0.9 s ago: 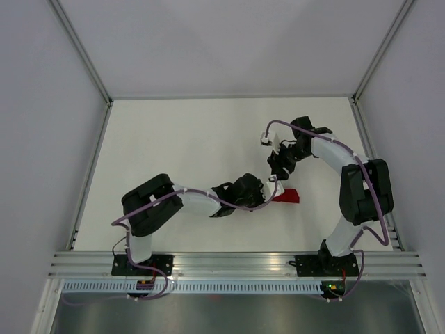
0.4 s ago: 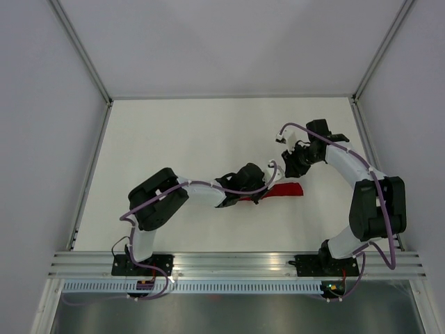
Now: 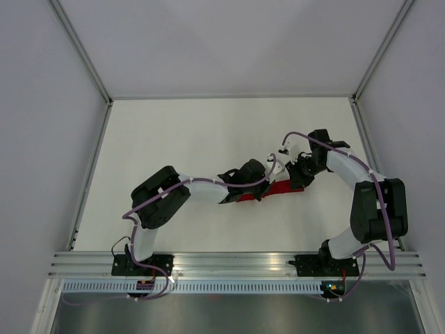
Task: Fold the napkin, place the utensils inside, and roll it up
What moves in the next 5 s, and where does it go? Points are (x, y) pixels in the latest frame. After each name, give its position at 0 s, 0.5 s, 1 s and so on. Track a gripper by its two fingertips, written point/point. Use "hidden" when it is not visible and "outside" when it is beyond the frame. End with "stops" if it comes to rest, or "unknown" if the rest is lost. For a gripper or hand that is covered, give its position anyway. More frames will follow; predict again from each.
robot's left gripper: (268, 191)/(268, 191) (269, 190)/(269, 190) (270, 189)/(270, 189) (273, 185)/(275, 186) (272, 180)/(275, 181) (269, 182)/(276, 183) (265, 184)/(273, 186) (262, 184)/(272, 188) (265, 182)/(276, 185) (257, 172)/(268, 175) (230, 163)/(242, 165)
robot's right gripper: (291, 188)/(291, 187) (289, 198)/(289, 197) (281, 184)/(282, 184) (277, 175)/(277, 175) (275, 170)/(275, 170) (273, 160)/(274, 160) (274, 162)/(275, 162) (276, 162)/(277, 162) (276, 163)/(277, 163) (275, 161)/(277, 160) (292, 144)/(297, 142)

